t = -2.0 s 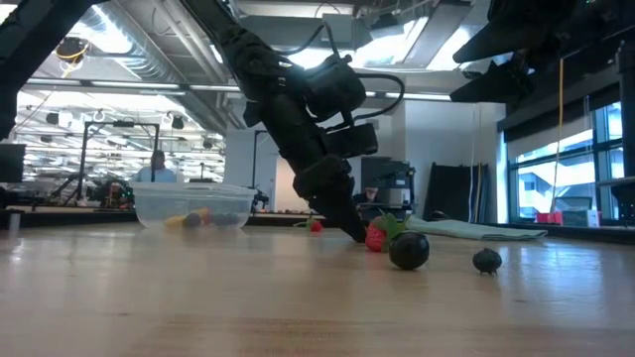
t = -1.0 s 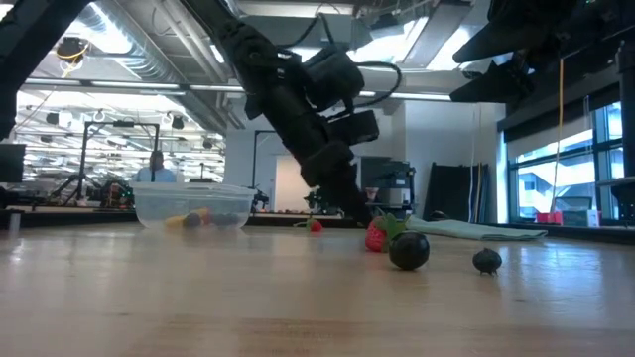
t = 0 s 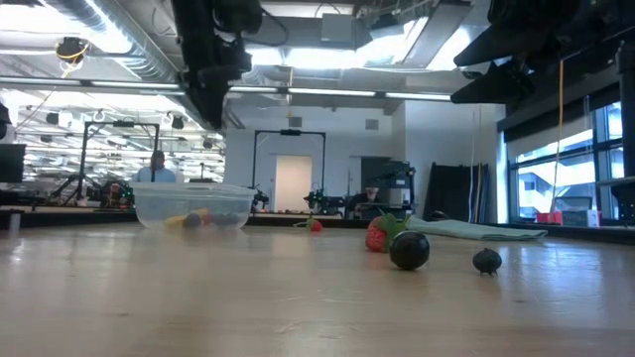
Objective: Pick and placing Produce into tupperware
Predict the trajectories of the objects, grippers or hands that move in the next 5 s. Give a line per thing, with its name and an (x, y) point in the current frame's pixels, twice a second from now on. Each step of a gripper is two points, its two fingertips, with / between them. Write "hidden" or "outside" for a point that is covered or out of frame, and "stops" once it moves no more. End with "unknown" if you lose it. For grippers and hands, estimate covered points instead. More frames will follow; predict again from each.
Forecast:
robot's left gripper: (211, 126)/(216, 128) (206, 180)/(212, 183) (203, 197)/(211, 201) (242, 166)/(251, 167) (317, 109)/(324, 105) (318, 110)/(330, 100) (313, 148)/(327, 142) (315, 167)/(328, 168) (314, 181)/(328, 183) (311, 194)/(328, 196) (302, 215)/(318, 217)
robot's right gripper: (454, 65)/(450, 99) (453, 64)/(449, 98) (453, 64)/(449, 98) (453, 62)/(448, 97) (453, 62)/(448, 96) (453, 63)/(448, 97) (452, 59)/(447, 94) (448, 47)/(444, 86) (446, 42)/(443, 85) (444, 35)/(441, 80) (443, 31)/(440, 76)

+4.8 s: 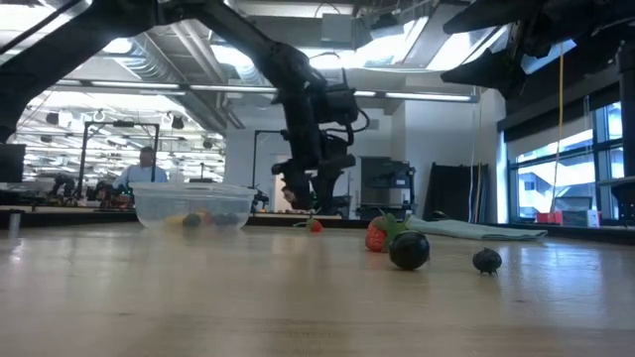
small red strawberry: (315, 226) (315, 226) (314, 226) (314, 225) (314, 226) (320, 226) (321, 226) (321, 175) (276, 156) (248, 161) (223, 194)
robot's left gripper: (308, 209)/(325, 211) (306, 221)/(322, 222) (306, 228)/(321, 231) (305, 229)/(321, 231) (308, 229)/(319, 231) (310, 230)/(314, 231) (309, 230)/(310, 230) (320, 182)/(320, 182) (257, 144)/(257, 144) (241, 163)/(241, 163) (214, 189)/(214, 189)

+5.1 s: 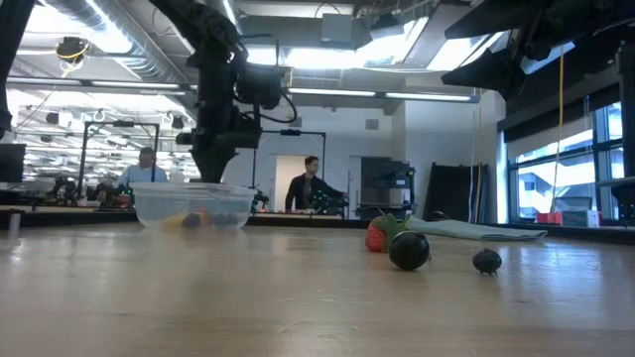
small red strawberry: (217, 202) (216, 210) (215, 214) stops
robot's left gripper: (212, 191)/(212, 191) (211, 192)/(214, 192) (210, 189)/(216, 192) (256, 97)/(265, 90) (261, 66)/(267, 50) (258, 83)/(258, 63) (259, 87)/(257, 68) (316, 108)/(314, 98) (383, 162)/(382, 161) (390, 209)/(383, 212) (383, 220)/(372, 226)
robot's right gripper: (445, 37)/(441, 79) (445, 37)/(441, 79) (445, 37)/(441, 79) (440, 13)/(435, 62) (429, 14)/(425, 58) (417, 39)/(418, 77) (414, 47)/(416, 84) stops

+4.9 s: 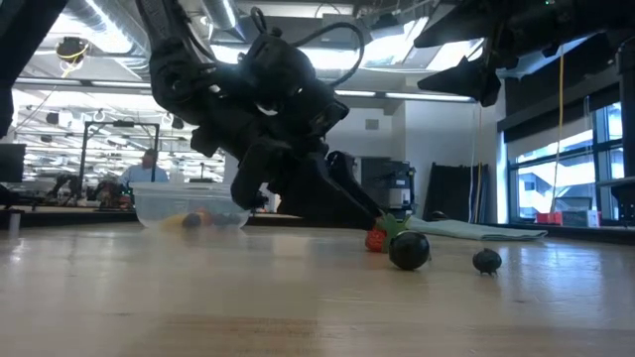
large leafy strawberry: (383, 234) (385, 233) (384, 233) (383, 233) (383, 233) (383, 233) (383, 233) (383, 232) (384, 232) (389, 229) (396, 197)
robot's left gripper: (383, 220)/(372, 226) (384, 218)/(376, 224) (384, 217)/(377, 225) (382, 220)/(377, 224) (382, 222)/(377, 223) (389, 214)/(385, 212) (387, 225)/(384, 226) (391, 246)/(387, 252) (391, 247)/(388, 252) (391, 247)/(390, 250) (401, 214)/(402, 214)

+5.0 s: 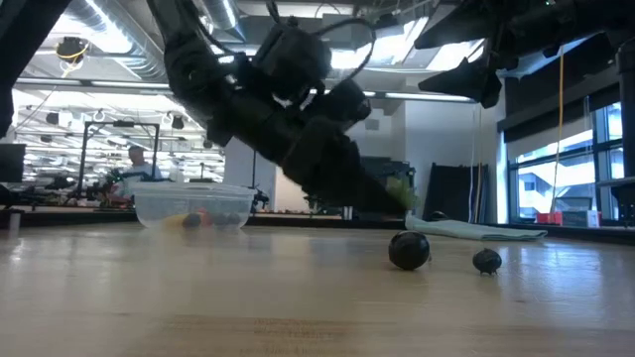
large leafy strawberry: (396, 197) (348, 88) (254, 62) (189, 129) (176, 170) (165, 205) (163, 211) stops
robot's left gripper: (401, 214)/(402, 214) (356, 100)/(359, 95) (256, 72)/(260, 70) (188, 140)/(195, 139) (162, 188)/(173, 188) (164, 188)/(175, 188) (207, 144)/(214, 137) (255, 64)/(246, 35) (316, 95)/(302, 66) (412, 160)/(424, 151) (415, 190)/(431, 189)
robot's right gripper: (414, 47)/(417, 86) (414, 48)/(418, 87) (414, 48)/(417, 87) (411, 51)/(416, 88) (410, 52)/(415, 89) (410, 51)/(415, 88) (410, 52)/(415, 89) (410, 53)/(415, 88) (410, 53)/(415, 89) (412, 58)/(416, 93) (414, 67)/(419, 100)

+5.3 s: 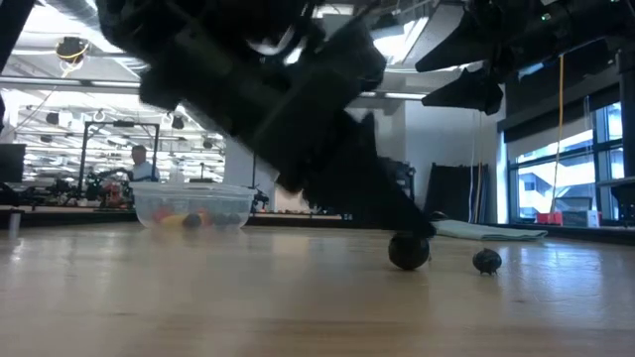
glossy dark round fruit: (409, 250) (409, 250) (408, 250) (407, 249) (407, 249) hidden hidden hidden (182, 200) (187, 215) (187, 215)
robot's left gripper: (411, 226)/(430, 229) (410, 251)/(430, 262) (417, 258)/(440, 268) (421, 262)/(431, 267) (422, 213)/(431, 213) (318, 41)/(322, 36) (197, 83)/(201, 84) (166, 171)/(171, 174) (176, 196)/(182, 201) (230, 139)/(236, 138) (292, 74)/(293, 61)

